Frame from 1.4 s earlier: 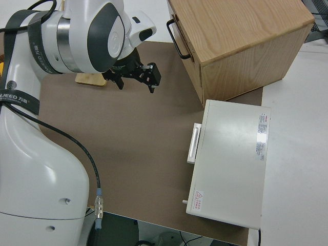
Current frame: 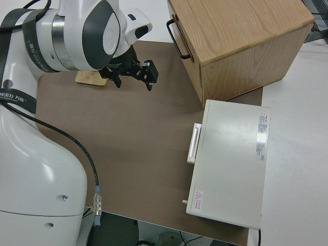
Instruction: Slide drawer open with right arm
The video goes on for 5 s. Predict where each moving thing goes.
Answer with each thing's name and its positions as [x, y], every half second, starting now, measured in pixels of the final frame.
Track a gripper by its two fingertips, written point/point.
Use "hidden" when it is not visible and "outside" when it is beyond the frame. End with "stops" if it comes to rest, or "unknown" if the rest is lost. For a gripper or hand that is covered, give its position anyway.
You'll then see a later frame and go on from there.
wooden drawer with black handle: [215, 32] [215, 32] [215, 32] [215, 32] [215, 32] [215, 32] [215, 32] [215, 32] [204, 37] [190, 42] [175, 48]
robot's right gripper: [150, 89]/[121, 86] [145, 77]/[119, 82] [141, 55]/[122, 67] [145, 37]/[138, 56] [151, 31]/[152, 51] [164, 23]/[166, 43] [170, 21]/[173, 40] [173, 26]/[175, 35] [174, 30]/[175, 33] [156, 37]/[157, 40] [128, 48]/[129, 52]

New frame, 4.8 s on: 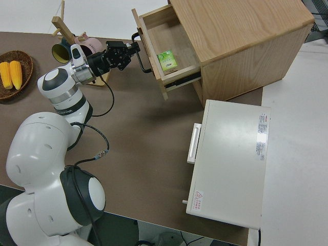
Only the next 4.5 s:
wooden drawer with black handle: [181, 46] [166, 52] [156, 56] [154, 58] stops
small green packet: [167, 60] [151, 67] [141, 72] [138, 74] stops
robot's right gripper: [138, 44]/[139, 47] [115, 54]/[116, 57] [107, 58]/[109, 61] [103, 55]/[109, 66] [95, 53]/[104, 68] [85, 64]/[89, 78] [85, 70]/[79, 81] [95, 73]/[77, 76] [111, 69]/[87, 68] [143, 69]/[116, 66]

